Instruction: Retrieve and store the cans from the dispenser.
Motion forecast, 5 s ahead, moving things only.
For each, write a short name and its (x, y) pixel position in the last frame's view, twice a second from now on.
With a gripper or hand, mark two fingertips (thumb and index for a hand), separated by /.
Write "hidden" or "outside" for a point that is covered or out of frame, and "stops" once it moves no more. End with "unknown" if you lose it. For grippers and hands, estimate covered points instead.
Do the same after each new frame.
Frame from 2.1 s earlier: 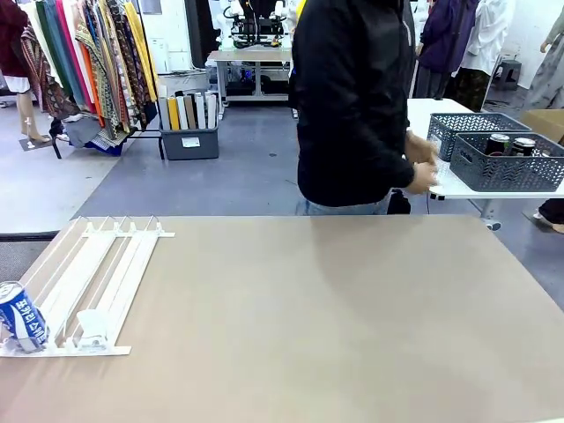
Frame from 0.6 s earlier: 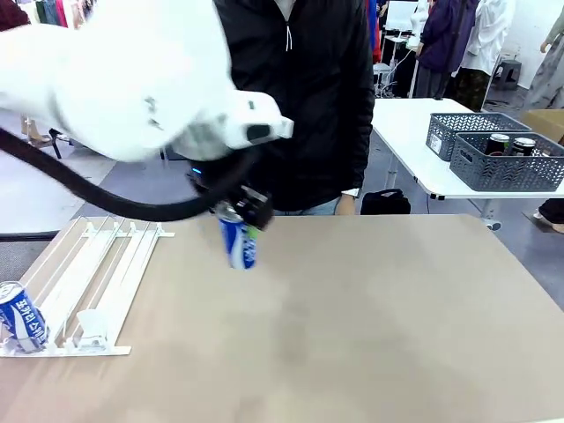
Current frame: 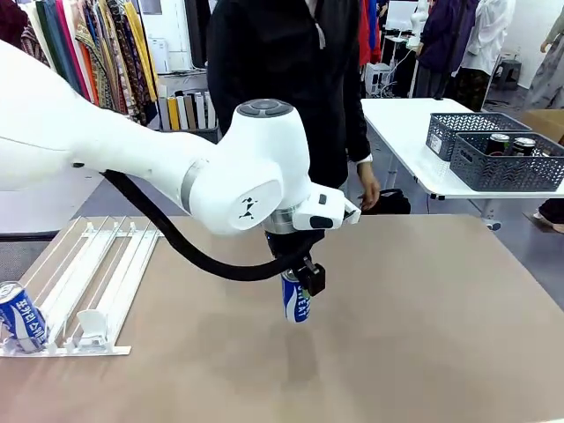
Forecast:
gray plastic basket: (476, 138) (473, 127) (470, 115) (465, 132) (456, 192) (455, 245) (476, 263) stops
hand on the left: outside outside outside (447, 122)/(450, 132) (413, 159)/(415, 175) (391, 191)/(391, 212) (383, 203)/(380, 226) (280, 211)/(275, 221) (285, 204)/(283, 215) (291, 196)/(292, 208) (303, 255)/(306, 269)
hand on the right: (362, 197)/(366, 209) (384, 155)/(388, 164) (406, 113)/(410, 120) (424, 106)/(432, 111) (436, 152)/(451, 156) (452, 193)/(471, 195) (455, 212)/(467, 210) (365, 214)/(371, 222) (360, 215)/(366, 223) (355, 216)/(361, 224) (373, 215)/(379, 224)
robot's left gripper: (309, 294)/(294, 276) (306, 298)/(292, 280) (311, 299)/(295, 278) (316, 296)/(292, 266) (299, 225)/(265, 200) (145, 147)/(113, 149) outside outside outside outside outside

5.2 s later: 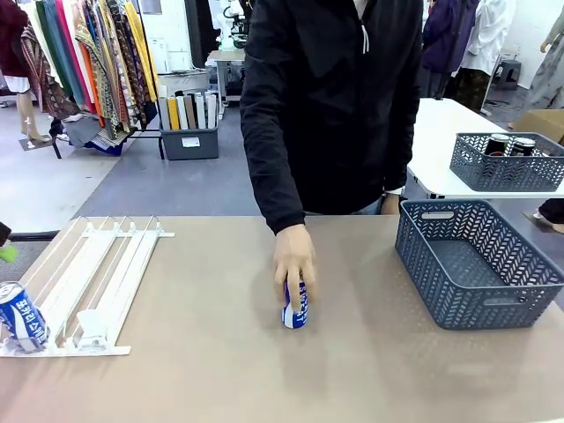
blue Pocari Sweat can: (295, 296) (397, 230) (464, 245) stops
blue Pocari Sweat can: (21, 317) (21, 317) (21, 317) (21, 317) (21, 317) (21, 317) hidden hidden hidden hidden (56, 189)
hand on the left: (308, 285)/(313, 300) (394, 207)/(408, 205) (471, 226)/(486, 233) (467, 188)/(471, 202) (360, 203)/(360, 214) (253, 217)/(248, 227) (243, 221)/(236, 229) (256, 221)/(250, 230) (270, 221)/(264, 230) outside outside
hand on the right: (382, 214)/(388, 223) outside (390, 214)/(395, 222) (382, 214)/(388, 223) (360, 215)/(366, 224) (338, 216)/(344, 225) (343, 216)/(349, 226) (354, 216)/(361, 226) (366, 217)/(372, 226) (362, 217)/(368, 226) (359, 218)/(365, 226)
robot's left gripper: (11, 259)/outside (15, 272)/outside (29, 282)/outside (33, 302)/outside (32, 309)/outside (28, 313)/outside (26, 312)/outside (20, 292)/outside outside outside outside

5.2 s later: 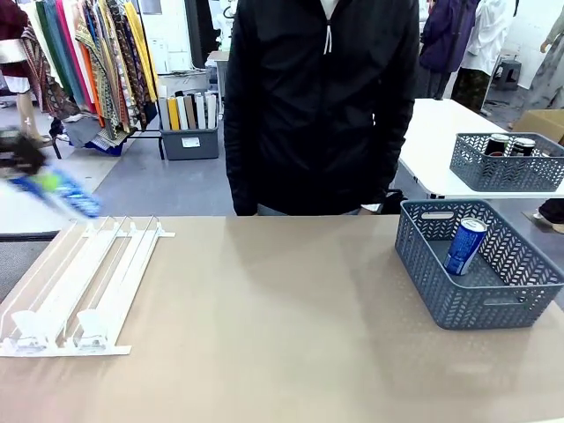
blue Pocari Sweat can: (56, 189) (222, 230) (256, 273) (267, 278) (278, 283) (282, 284) (282, 283) (282, 283) (300, 279) (359, 266) (449, 251)
hand on the left: outside outside outside outside outside outside outside outside (298, 217)/(302, 226) (360, 239)/(374, 242) (458, 224)/(472, 227)
hand on the right: (358, 218)/(363, 226) (350, 218)/(355, 226) (352, 218)/(357, 226) (353, 218)/(358, 226) (355, 218)/(360, 226) (355, 218)/(360, 226) (355, 218)/(360, 226) (355, 218)/(360, 226) (360, 217)/(365, 226) (370, 217)/(375, 226) outside
robot's left gripper: (69, 187)/(43, 184) (253, 235)/(232, 222) (266, 277)/(245, 261) (283, 302)/(265, 283) (287, 298)/(268, 282) (292, 285)/(272, 274) (295, 282)/(268, 269) (279, 223)/(241, 209) (116, 172)/(92, 184) outside outside

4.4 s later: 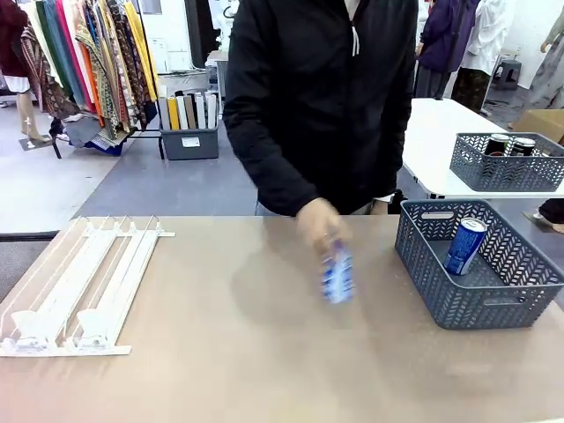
blue Pocari Sweat can: (465, 246) (465, 246) (465, 246) (465, 246) (465, 246) (465, 246) (465, 246) (479, 210) (505, 126) (474, 113) (458, 136)
blue Pocari Sweat can: (336, 271) (450, 250) (446, 256) (446, 256) (446, 256) (446, 256) (446, 256) (463, 219) (506, 132) (484, 118) (470, 139)
gray plastic basket: (476, 263) (476, 263) (476, 263) (476, 263) (476, 263) (476, 263) (476, 263) (489, 223) (512, 132) (477, 114) (460, 136)
hand on the left: (335, 242)/(348, 245) (461, 226)/(477, 229) (448, 217)/(452, 219) (281, 211)/(277, 220) (263, 216)/(257, 225) (304, 216)/(298, 230) (384, 213)/(380, 237) (432, 186)/(436, 206) (484, 115)/(491, 126) (474, 104)/(479, 115) (443, 128)/(445, 140)
hand on the right: (370, 217)/(375, 226) outside outside (350, 215)/(355, 225) (345, 216)/(351, 225) (388, 214)/(398, 223) (464, 210)/(479, 219) (495, 176)/(508, 177) (490, 101)/(496, 96) outside outside

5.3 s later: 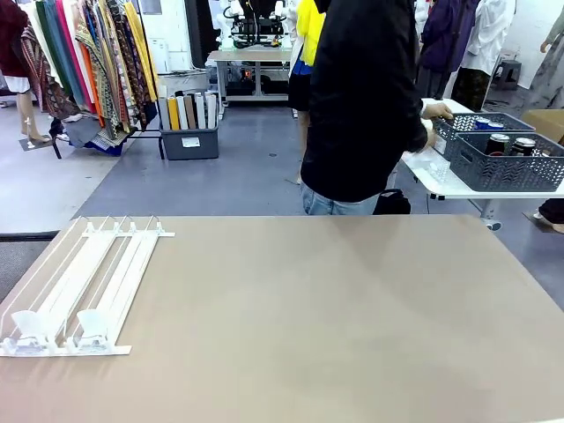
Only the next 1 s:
hand on the left: (434, 135)/(434, 145) (367, 208)/(361, 218) (279, 216)/(273, 225)
hand on the right: (450, 117)/(453, 115) (435, 115)/(448, 112) (376, 184)/(384, 187)

